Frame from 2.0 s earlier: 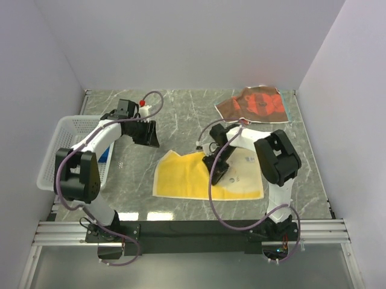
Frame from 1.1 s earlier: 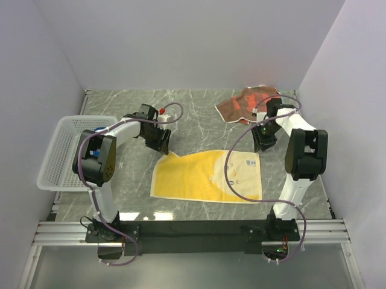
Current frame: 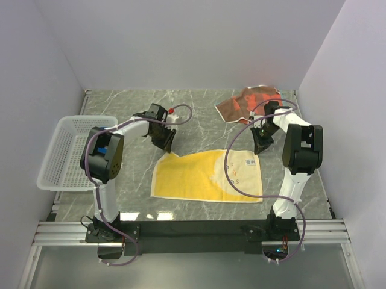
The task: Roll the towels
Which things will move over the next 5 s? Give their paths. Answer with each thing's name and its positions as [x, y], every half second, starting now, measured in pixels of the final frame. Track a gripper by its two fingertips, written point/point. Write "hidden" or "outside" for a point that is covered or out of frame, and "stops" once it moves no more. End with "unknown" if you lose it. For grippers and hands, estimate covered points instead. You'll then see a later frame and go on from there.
yellow and cream towel: [207, 177] [206, 173] [207, 169] [207, 169] [207, 169] [210, 170] [204, 169] [198, 169] stops
robot's left gripper: [167, 150]/[171, 152] [156, 145]/[156, 145] [150, 134]/[156, 136] [158, 181]/[159, 184] [162, 193]/[162, 196] [162, 192]/[162, 194] [153, 190]/[153, 191] [150, 178]/[151, 183] [146, 144]/[151, 149] [142, 144]/[149, 149] [141, 146]/[149, 151]
robot's right gripper: [255, 154]/[255, 154] [254, 152]/[254, 152] [249, 140]/[253, 140] [262, 166]/[263, 166] [260, 182]/[260, 182] [262, 188]/[262, 188] [257, 190]/[258, 190] [246, 167]/[249, 166] [250, 133]/[254, 132] [239, 140]/[244, 138] [238, 140]/[242, 138]

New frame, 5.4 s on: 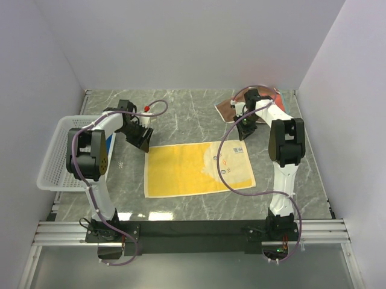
yellow and cream towel: [198, 169] [198, 169] [197, 170] [195, 166] [193, 164] [191, 164] [191, 164] [195, 159] [197, 161] [198, 165] [198, 168]
robot's left gripper: [141, 147]/[149, 151] [144, 146]/[150, 150] [148, 146]/[150, 147] [150, 141]/[150, 141] [148, 133]/[148, 133] [149, 138]/[149, 138] [149, 139]/[149, 139] [149, 137]/[149, 137] [148, 133]/[148, 133] [145, 159]/[145, 159] [148, 172]/[148, 172]
robot's right gripper: [241, 140]/[242, 139] [240, 141]/[240, 141] [241, 141]/[241, 141] [240, 139]/[240, 139] [243, 131]/[245, 131] [241, 142]/[245, 141] [238, 143]/[241, 143] [242, 136]/[242, 136] [245, 136]/[245, 136] [248, 149]/[248, 149] [247, 162]/[247, 162]

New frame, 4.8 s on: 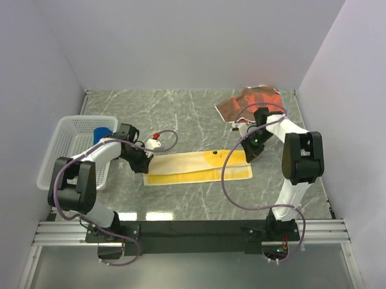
yellow and cream towel: [198, 167] [198, 168] [198, 170] [198, 171] [198, 171] [198, 172] [198, 172] [199, 169] [200, 164] [200, 164] [211, 161]
robot's left gripper: [148, 172]/[148, 172] [148, 169]/[148, 169] [146, 171]/[146, 171] [147, 175]/[147, 175] [146, 168]/[146, 168] [145, 175]/[146, 177] [147, 164]/[150, 168] [149, 165]/[151, 166] [149, 156]/[155, 160] [148, 151]/[156, 156] [144, 147]/[158, 155]
robot's right gripper: [247, 162]/[247, 162] [248, 159]/[248, 159] [250, 167]/[250, 167] [249, 173]/[249, 173] [250, 162]/[250, 162] [249, 173]/[252, 170] [246, 154]/[248, 152] [246, 161]/[247, 161] [248, 144]/[256, 141] [247, 158]/[253, 157] [250, 160]/[250, 160]

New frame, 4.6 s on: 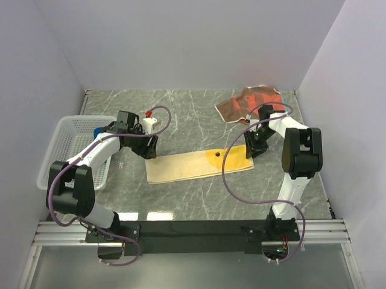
yellow and cream towel: [200, 164] [213, 161] [210, 160] [203, 163] [201, 163] [201, 163] [200, 163] [193, 157] [188, 152] [188, 151] [189, 155]
robot's left gripper: [148, 151]/[156, 156] [143, 146]/[158, 155] [141, 142]/[156, 148] [141, 142]/[156, 147] [141, 143]/[156, 148] [142, 147]/[156, 152] [165, 166]/[166, 167] [169, 161]/[169, 161] [165, 130]/[169, 131] [158, 143]/[163, 143] [163, 144]/[168, 144]
robot's right gripper: [247, 158]/[252, 158] [254, 159]/[254, 159] [245, 146]/[245, 146] [212, 160]/[212, 160] [205, 157]/[205, 157] [199, 159]/[204, 158] [222, 143]/[227, 142] [225, 161]/[229, 160] [211, 165]/[217, 167] [213, 148]/[219, 148] [207, 168]/[212, 169]

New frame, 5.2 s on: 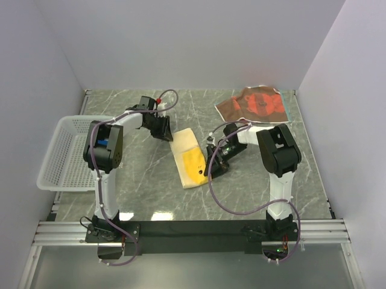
robot's left gripper: [169, 140]/[173, 140] [159, 128]/[169, 129] [136, 119]/[152, 130] [132, 147]/[145, 161] [145, 159]/[154, 172] [169, 168]/[173, 173] [165, 166]/[171, 170] [171, 170]/[173, 182] [164, 167]/[169, 180] [163, 174]/[165, 189] [170, 174]/[170, 187]
robot's right gripper: [204, 175]/[209, 178] [214, 164]/[222, 165] [226, 157]/[232, 157] [211, 178]/[215, 179] [204, 189]/[206, 189] [198, 173]/[200, 173] [190, 184]/[193, 186] [187, 168]/[188, 168] [177, 184]/[178, 184] [176, 180]/[177, 180] [195, 139]/[203, 133]

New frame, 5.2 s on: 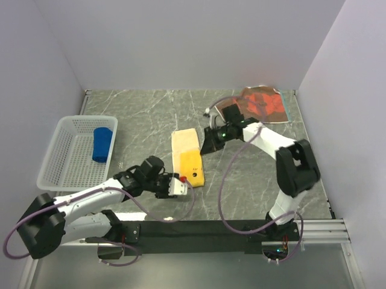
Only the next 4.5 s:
yellow and cream towel: [188, 158] [188, 158] [188, 163] [187, 166] [185, 165] [182, 164] [177, 164] [173, 164] stops
robot's left gripper: [177, 184]/[176, 194] [184, 183]/[183, 192] [183, 188]/[183, 188] [181, 191]/[181, 191] [181, 192]/[181, 192] [179, 190]/[179, 190] [170, 186]/[171, 186] [152, 161]/[154, 162] [153, 176]/[155, 187] [167, 183]/[166, 195]
robot's right gripper: [200, 154]/[201, 154] [189, 180]/[189, 180] [196, 170]/[198, 171] [224, 162]/[230, 154] [200, 194]/[201, 185] [186, 196]/[186, 187] [177, 190]/[177, 190] stops

